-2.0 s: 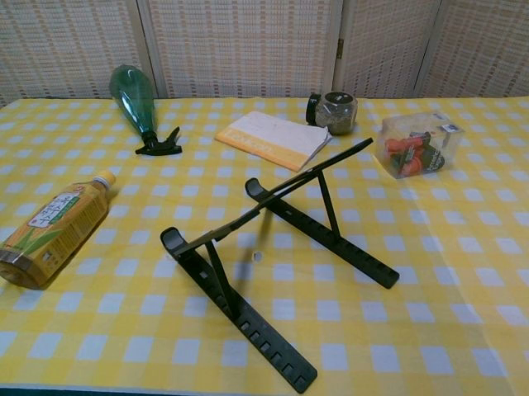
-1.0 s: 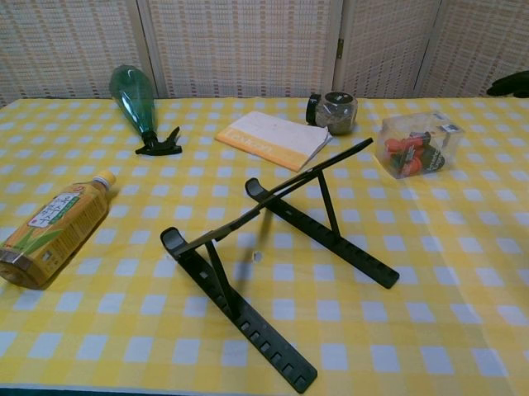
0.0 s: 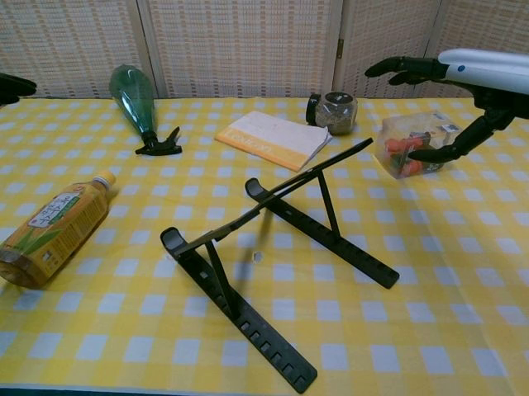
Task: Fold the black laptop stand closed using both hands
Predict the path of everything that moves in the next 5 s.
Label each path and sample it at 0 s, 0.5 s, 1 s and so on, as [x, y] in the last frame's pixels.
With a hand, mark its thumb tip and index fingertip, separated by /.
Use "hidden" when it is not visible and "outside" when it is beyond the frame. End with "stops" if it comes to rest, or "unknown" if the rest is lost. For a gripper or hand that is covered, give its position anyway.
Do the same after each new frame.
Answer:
black folding laptop stand: [274, 246] [274, 246] [274, 246] [277, 242] [264, 221] [247, 207] [240, 203] stops
left robot hand: [0, 210]/[36, 86] [130, 262]/[192, 119] [197, 263]/[244, 124] [253, 237]/[278, 106] [227, 187]/[239, 83] [188, 142]/[195, 72] [167, 134]/[173, 69] [167, 172]/[177, 85] [188, 182]/[196, 105] [182, 193]/[190, 132] [172, 201]/[176, 144]
right robot hand: [408, 155]/[365, 74] [409, 161]/[360, 82] [393, 167]/[337, 95] [362, 167]/[312, 96] [356, 157]/[306, 81] [373, 150]/[325, 69] [393, 160]/[344, 78] [398, 167]/[348, 86] [404, 161]/[354, 80] [408, 157]/[358, 76] [410, 160]/[360, 79]

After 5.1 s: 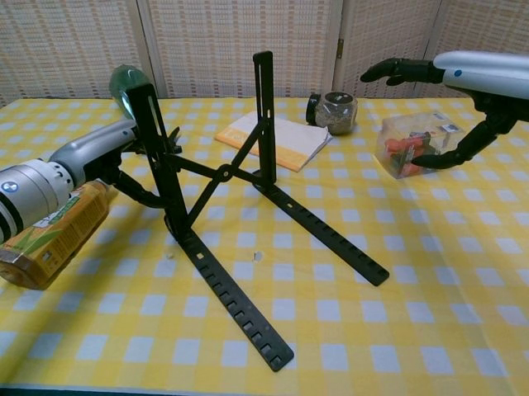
black folding laptop stand: [237, 205] [233, 206] [213, 212] [208, 214] [198, 215] [195, 217] [194, 217] [190, 218] stops
left robot hand: [169, 203]/[174, 147] [169, 196]/[179, 149] [152, 197]/[157, 158] [149, 191]/[161, 154] [141, 189]/[150, 153] [139, 192]/[156, 155] [139, 187]/[156, 131] [138, 182]/[155, 131] [139, 181]/[157, 127] [138, 176]/[154, 122] [137, 174]/[152, 120]
right robot hand: [410, 161]/[360, 79] [417, 171]/[367, 89] [409, 183]/[359, 104] [327, 172]/[296, 108] [286, 152]/[266, 96] [289, 144]/[273, 94] [259, 152]/[247, 105] [266, 169]/[249, 119] [285, 177]/[259, 122] [295, 171]/[273, 110] [262, 180]/[256, 126]

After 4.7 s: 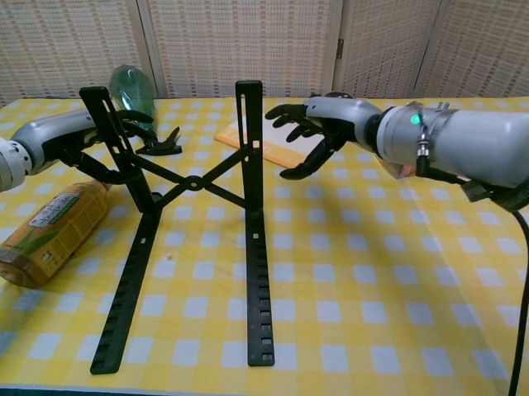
black folding laptop stand: [189, 221] [189, 221] [191, 219] [191, 219] [190, 220] [191, 221] [190, 225] [193, 258] [194, 275] stops
left robot hand: [137, 174]/[153, 120] [137, 174]/[151, 120] [134, 175]/[148, 121] [135, 177]/[148, 122] [132, 177]/[145, 121] [107, 197]/[137, 130] [70, 178]/[105, 105] [82, 177]/[122, 98] [117, 198]/[163, 117] [130, 219]/[180, 143] [128, 231]/[179, 158]
right robot hand: [280, 174]/[265, 116] [250, 184]/[250, 132] [249, 183]/[250, 133] [251, 184]/[253, 142] [253, 186]/[252, 142] [255, 183]/[242, 127] [267, 191]/[234, 123] [306, 208]/[250, 132] [324, 215]/[258, 131] [331, 221]/[263, 135] [338, 230]/[269, 145]

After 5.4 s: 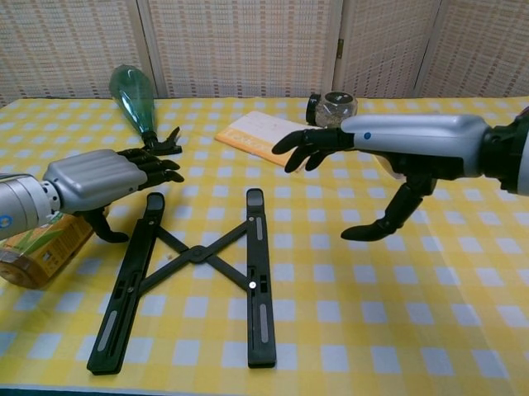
black folding laptop stand: [194, 275] [231, 285] [246, 288] [246, 288] [247, 288] [248, 291] [240, 291] [235, 290] stops
left robot hand: [129, 238]/[179, 167] [162, 250]/[210, 173] [177, 250]/[223, 172] [176, 252]/[221, 173] [179, 254]/[223, 176] [188, 262]/[235, 181] [201, 264]/[250, 181] [181, 242]/[227, 157] [157, 227]/[197, 142] [147, 229]/[187, 145] [142, 231]/[182, 147]
right robot hand: [341, 236]/[273, 152] [356, 259]/[288, 196] [378, 280]/[348, 253] [353, 298]/[334, 276] [330, 303]/[306, 278] [314, 301]/[290, 279] [293, 299]/[271, 278] [298, 315]/[228, 278] [301, 327]/[188, 291] [296, 327]/[178, 304] [292, 329]/[172, 308]

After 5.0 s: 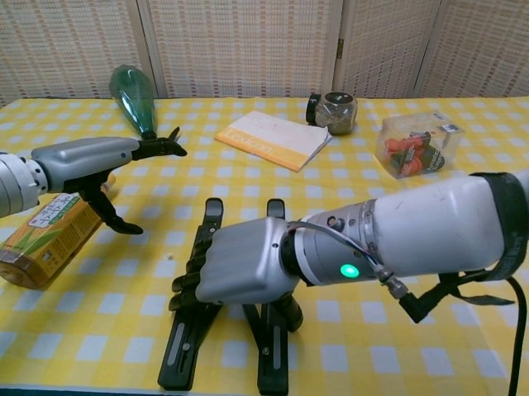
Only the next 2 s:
black folding laptop stand: [234, 290] [226, 288] [242, 286] stops
left robot hand: [142, 231]/[182, 148] [141, 232]/[181, 148] [141, 232]/[182, 148] [141, 221]/[183, 138] [100, 171]/[134, 82]
right robot hand: [292, 329]/[171, 309] [277, 325]/[168, 309] [270, 319]/[212, 306] [276, 310]/[155, 274] [380, 216]/[290, 130]

